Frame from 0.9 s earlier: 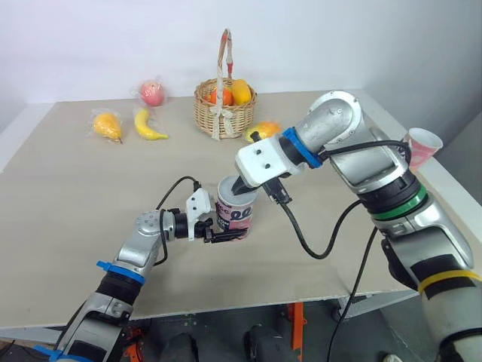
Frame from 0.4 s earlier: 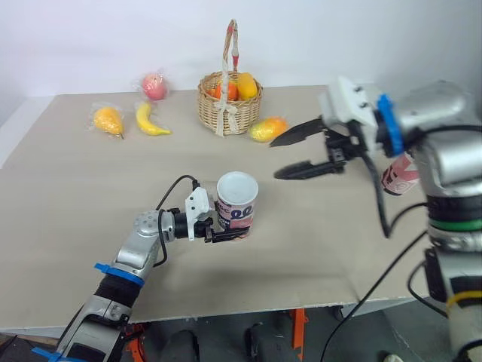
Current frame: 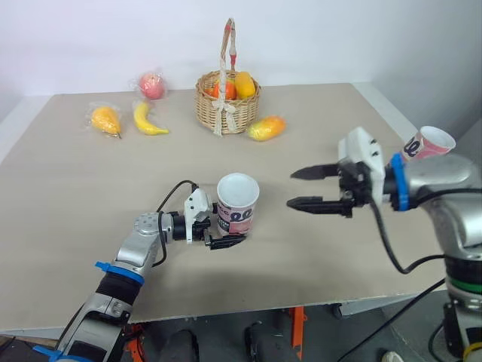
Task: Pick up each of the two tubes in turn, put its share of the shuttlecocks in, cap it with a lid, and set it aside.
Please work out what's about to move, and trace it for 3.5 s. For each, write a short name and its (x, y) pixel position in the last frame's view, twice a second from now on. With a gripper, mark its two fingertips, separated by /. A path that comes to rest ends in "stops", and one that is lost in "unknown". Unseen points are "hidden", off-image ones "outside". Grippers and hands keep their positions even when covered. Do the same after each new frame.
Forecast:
pink patterned shuttlecock tube: (236, 207) (234, 205) (231, 204) (227, 203) (228, 200) (269, 182) (371, 149) (375, 153)
white round lid: (238, 189) (236, 185) (232, 184) (228, 183) (229, 179) (273, 159) (386, 122) (392, 127)
left gripper: (246, 238)/(240, 205) (201, 260)/(195, 228) (187, 244)/(178, 214) (174, 228)/(160, 199) (168, 215)/(152, 185) (204, 206)/(191, 173) (254, 183)/(243, 151) (252, 192)/(240, 162)
right gripper: (286, 204)/(290, 176) (255, 239)/(258, 213) (240, 235)/(243, 209) (225, 231)/(229, 205) (216, 225)/(220, 200) (253, 203)/(261, 183) (347, 160)/(373, 149) (349, 177)/(379, 163)

